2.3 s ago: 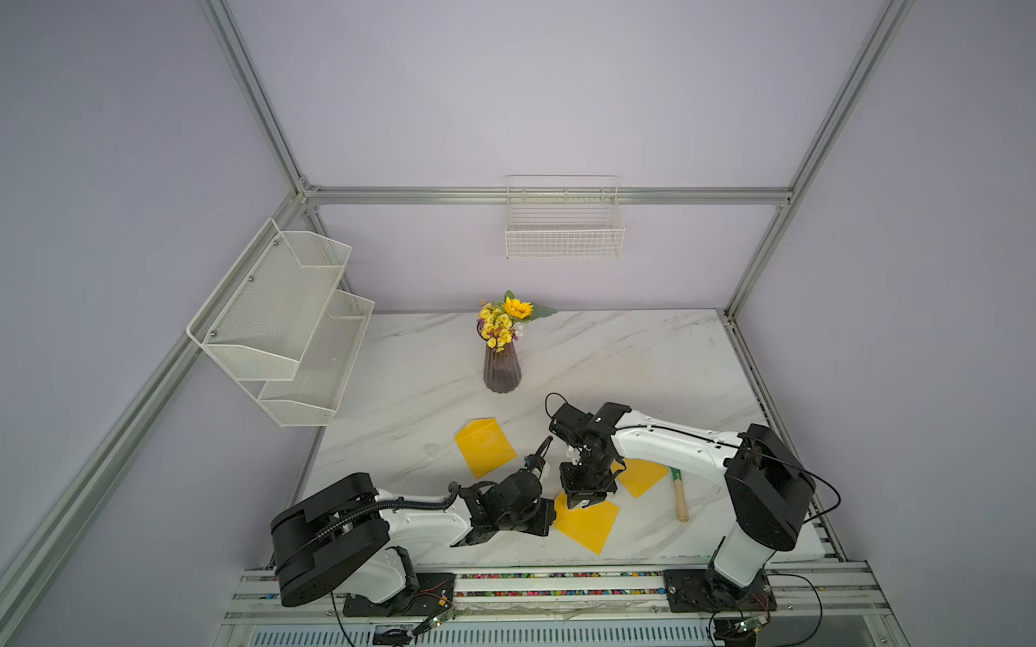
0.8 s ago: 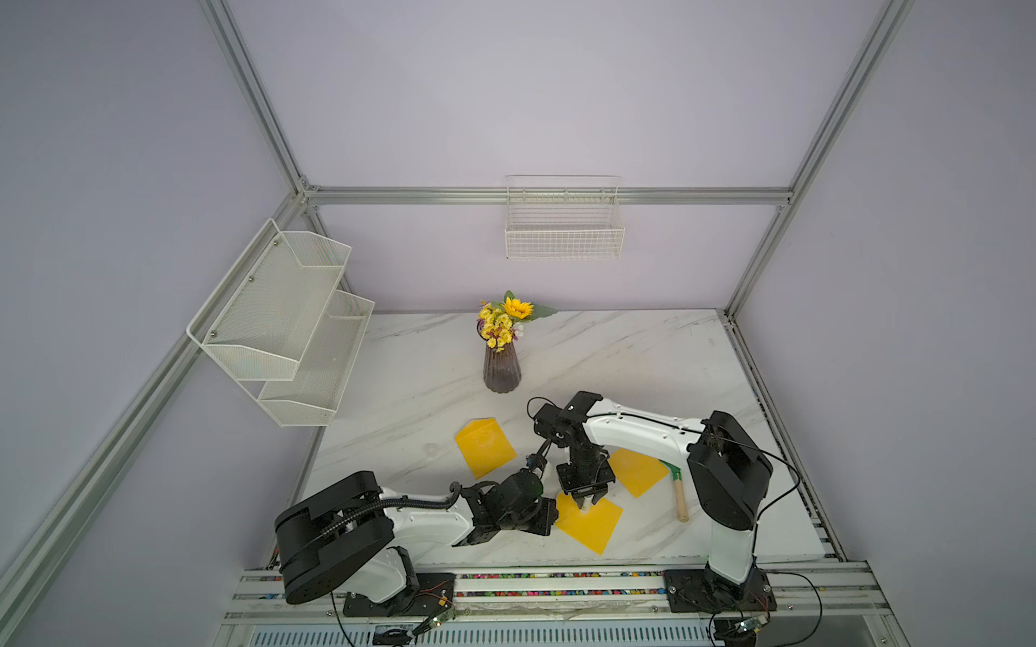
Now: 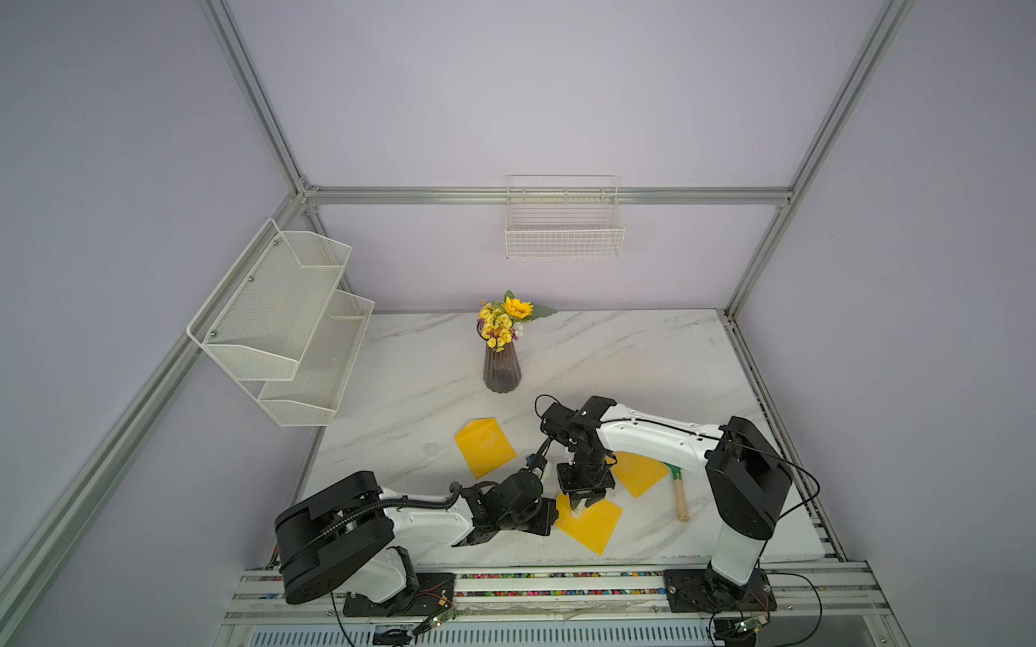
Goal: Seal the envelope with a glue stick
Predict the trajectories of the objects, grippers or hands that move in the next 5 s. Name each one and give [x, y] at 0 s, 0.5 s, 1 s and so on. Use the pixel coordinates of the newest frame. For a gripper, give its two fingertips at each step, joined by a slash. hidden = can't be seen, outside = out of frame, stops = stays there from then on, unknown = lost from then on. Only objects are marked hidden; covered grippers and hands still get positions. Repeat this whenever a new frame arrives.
robot's right gripper: [573, 507]/[585, 506] [578, 501]/[590, 499] [582, 502]/[594, 499] [576, 508]/[587, 506] [571, 518]/[582, 516] [569, 518]/[581, 517] [573, 514]/[585, 512] [573, 511]/[585, 510] [574, 511]/[586, 510] [570, 513]/[582, 512] [579, 486]/[591, 485]

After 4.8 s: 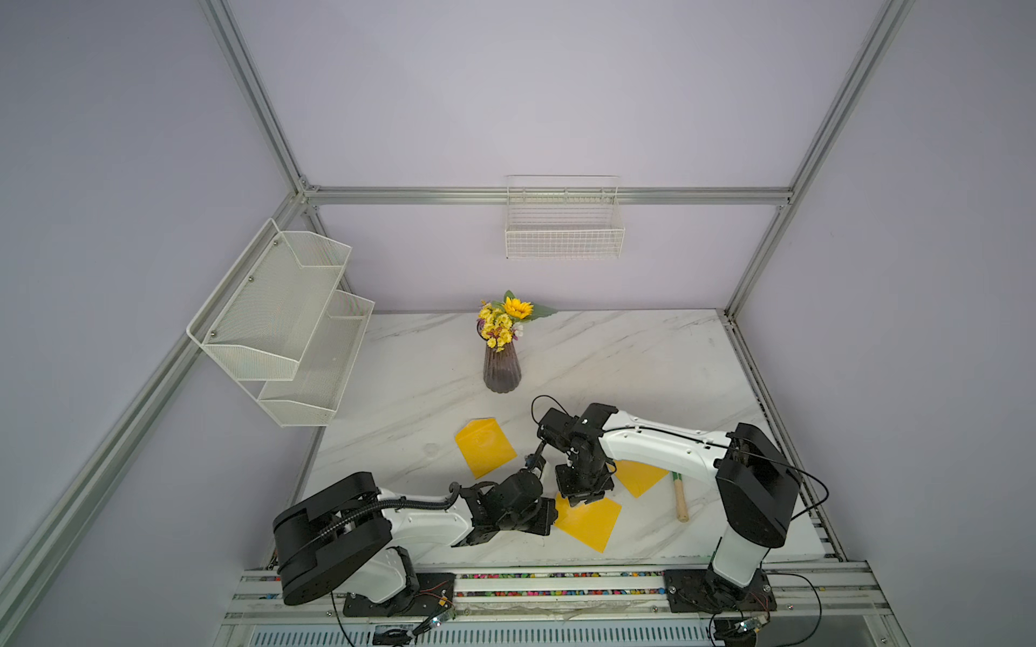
yellow envelope: [588, 519] [573, 513] [567, 511] [568, 511] [569, 511] [570, 511] [571, 511] [568, 510] [553, 508] [558, 506] [563, 504]
white glue stick: [581, 497] [596, 478] [604, 471] [606, 472] [608, 473] [609, 474] [610, 476] stops
robot's left gripper: [556, 515]/[556, 515] [534, 514]/[541, 515] [524, 488]/[538, 490] [538, 491]/[545, 493] [543, 492]/[543, 492] [539, 495]/[543, 496] [540, 496]/[547, 497] [543, 500]/[544, 500] [518, 497]/[519, 497] [522, 495]/[522, 495] [532, 493]/[532, 493]
robot's right gripper: [575, 503]/[586, 502] [588, 473]/[599, 474] [596, 474]/[607, 476] [599, 477]/[610, 479] [600, 475]/[612, 477] [601, 475]/[612, 476] [602, 477]/[613, 478] [603, 478]/[614, 479] stops

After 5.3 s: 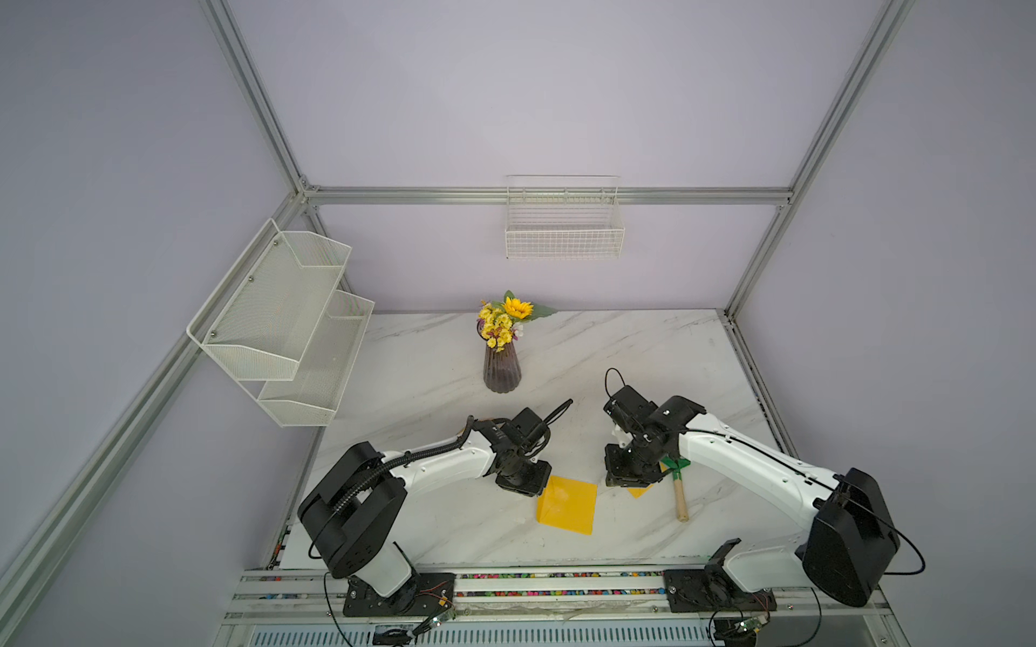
yellow envelope: [567, 503] [566, 505] [545, 501] [534, 497] stops
robot's left gripper: [540, 491]/[541, 491] [548, 492]/[549, 492] [511, 482]/[511, 482] [516, 485]/[517, 486] [526, 493]/[535, 497] [525, 493]/[533, 494] [525, 493]/[529, 494] [524, 498]/[528, 499] [525, 493]/[531, 496] [522, 490]/[528, 492] [514, 502]/[519, 505]

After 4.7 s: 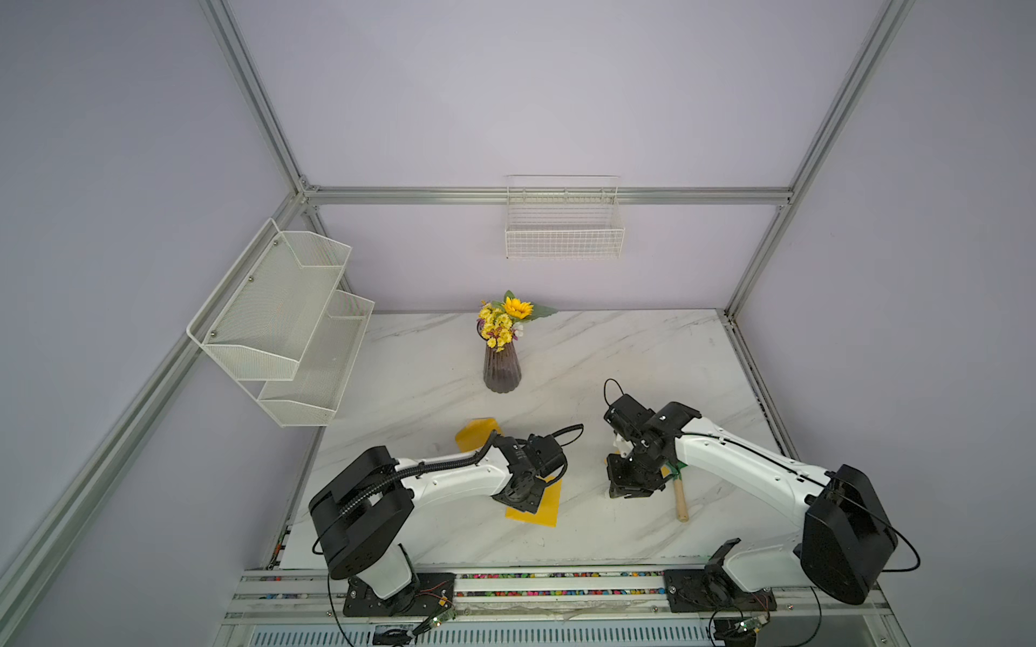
robot's left gripper: [516, 497]/[521, 499] [513, 503]/[519, 506] [515, 497]/[520, 499] [519, 494]/[524, 496] [520, 492]/[525, 494] [522, 480]/[527, 481] [522, 482]/[527, 484] [524, 470]/[529, 472] [524, 473]/[528, 475] [526, 462]/[530, 464] [526, 464]/[533, 466]

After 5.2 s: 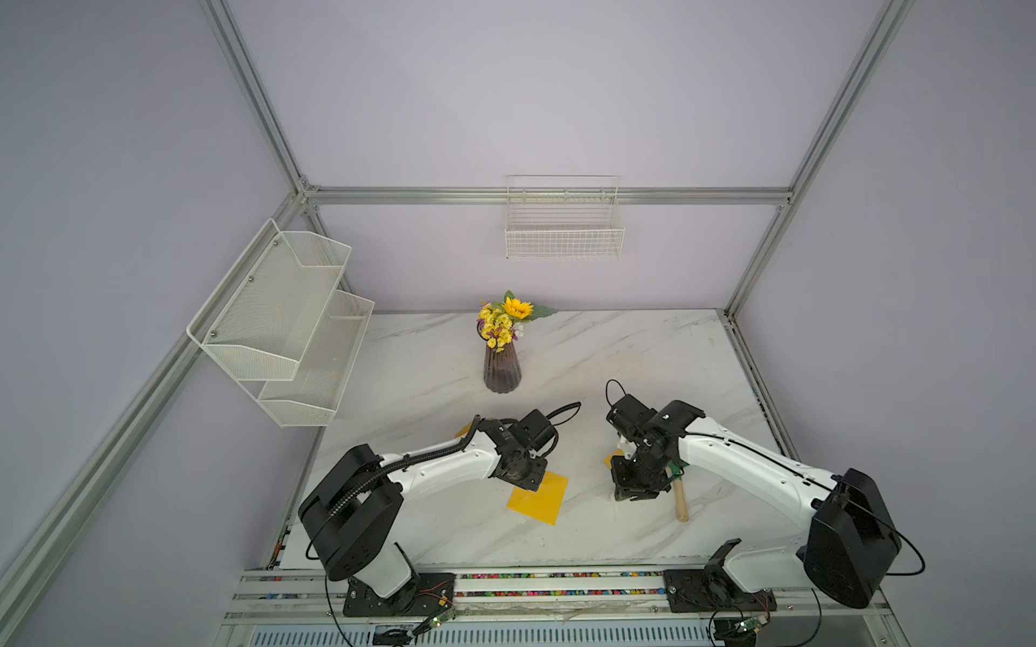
yellow envelope: [537, 497] [537, 497] [537, 497] [537, 497] [537, 497] [537, 497] [537, 497] [540, 490] [555, 455] [570, 419] [573, 412]
white glue stick: [622, 495] [623, 495] [625, 497] [625, 497] [625, 497] [625, 496] [627, 495] [631, 492] [636, 485] [642, 479] [641, 476]
robot's left gripper: [524, 475]/[530, 477] [519, 496]/[524, 498] [516, 499]/[519, 501] [515, 491]/[519, 493] [519, 490]/[523, 492] [515, 488]/[527, 493] [505, 501]/[536, 516] [513, 501]/[538, 513] [528, 456]/[551, 467] [558, 420]/[579, 434] [527, 416]/[552, 430]
robot's right gripper: [618, 498]/[630, 498] [620, 497]/[632, 498] [621, 499]/[633, 500] [621, 499]/[633, 500] [621, 499]/[633, 500] [622, 499]/[634, 500] [623, 498]/[635, 499] [626, 491]/[638, 491] [634, 477]/[646, 479] stops

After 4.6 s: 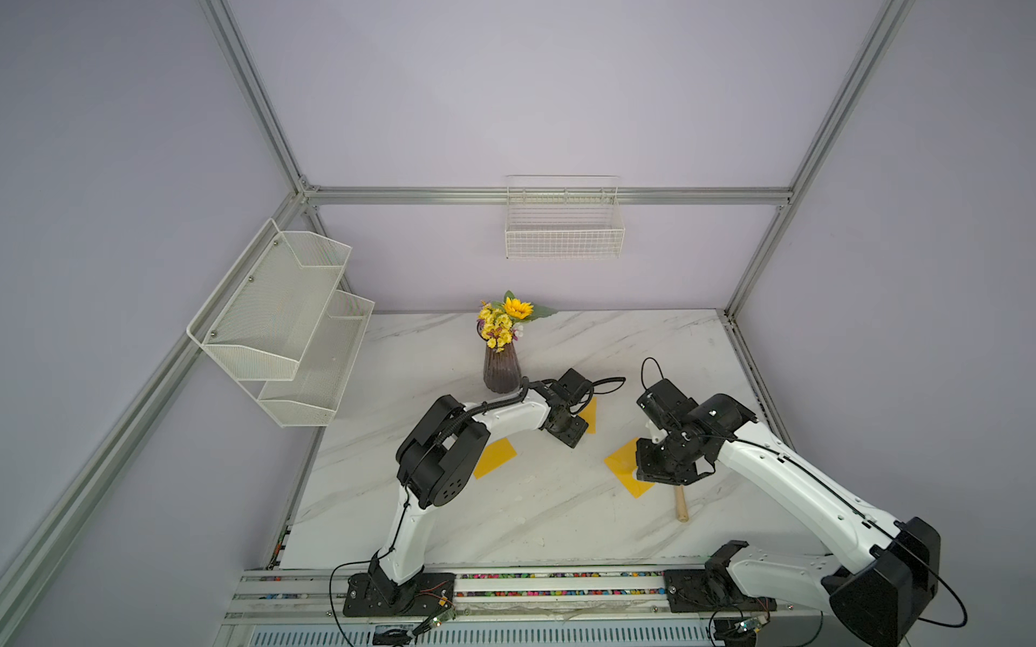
yellow envelope: [484, 446] [484, 446] [484, 446] [486, 447] [497, 448] [505, 450] [511, 454] [516, 458] [521, 460] [547, 487] [564, 495]
white glue stick: [643, 477] [640, 474] [636, 469] [635, 471] [635, 471] [634, 471] [632, 471] [631, 472] [630, 473] [623, 476] [599, 486]
robot's left gripper: [557, 421]/[578, 436] [507, 422]/[533, 434] [449, 438]/[475, 439] [457, 439]/[481, 438] [473, 444]/[494, 444] [469, 433]/[496, 434] [482, 447]/[501, 448] [486, 463]/[495, 464] [491, 464]/[491, 464] [526, 500]/[526, 500] [549, 508]/[549, 508]
robot's right gripper: [640, 477]/[652, 478] [638, 476]/[650, 477] [632, 472]/[645, 472] [632, 472]/[644, 473] [631, 473]/[643, 473] [630, 473]/[642, 473] [629, 474]/[641, 475] [628, 475]/[639, 476] [628, 475]/[639, 476] [619, 478]/[631, 478] [590, 498]/[602, 497]

